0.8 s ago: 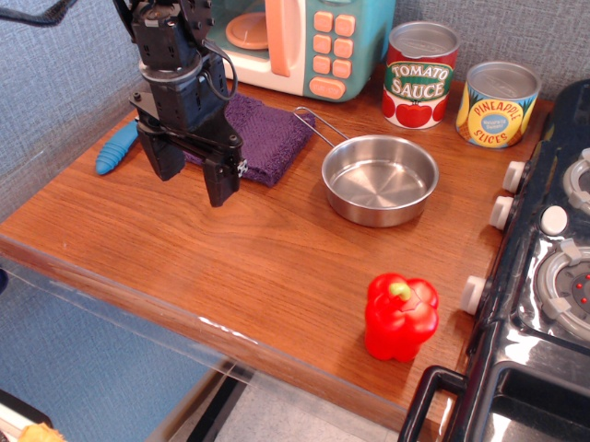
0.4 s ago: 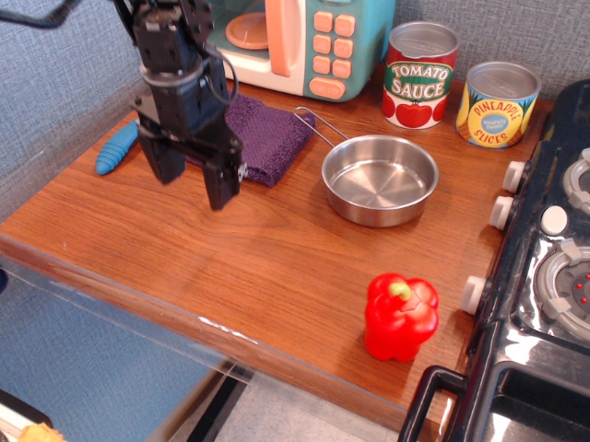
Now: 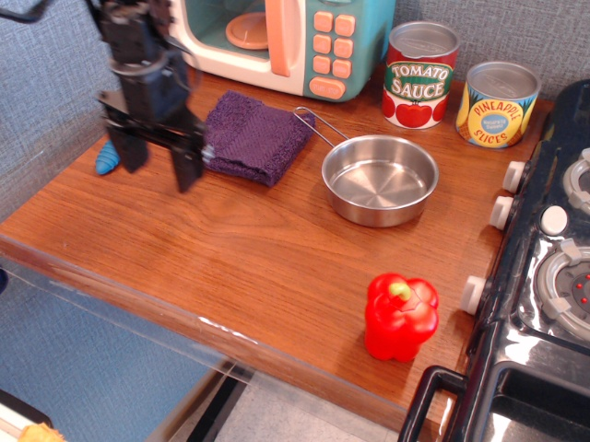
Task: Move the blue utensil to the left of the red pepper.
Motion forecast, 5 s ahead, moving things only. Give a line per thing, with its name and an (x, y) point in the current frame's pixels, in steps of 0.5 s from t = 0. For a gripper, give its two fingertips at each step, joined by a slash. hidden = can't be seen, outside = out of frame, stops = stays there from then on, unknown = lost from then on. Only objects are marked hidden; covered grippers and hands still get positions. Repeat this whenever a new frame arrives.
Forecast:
blue-handled fork: (136, 134) (136, 134) (136, 134) (136, 134) (138, 135) (178, 158) (240, 195) (303, 232) (312, 254) (298, 215) (276, 219)
small steel pan: (377, 177) (377, 177) (377, 177) (377, 177) (377, 177) (377, 177) (377, 177) (377, 177) (391, 184) (400, 188) (400, 188)
black robot gripper: (135, 168)/(186, 188) (87, 154)/(141, 169) (86, 147)/(139, 160) (90, 147)/(141, 159) (101, 151)/(140, 161) (144, 177)/(173, 187) (205, 219)/(237, 231) (266, 261)/(300, 276) (272, 285)/(311, 298) (255, 253)/(295, 265) (235, 252)/(271, 265)

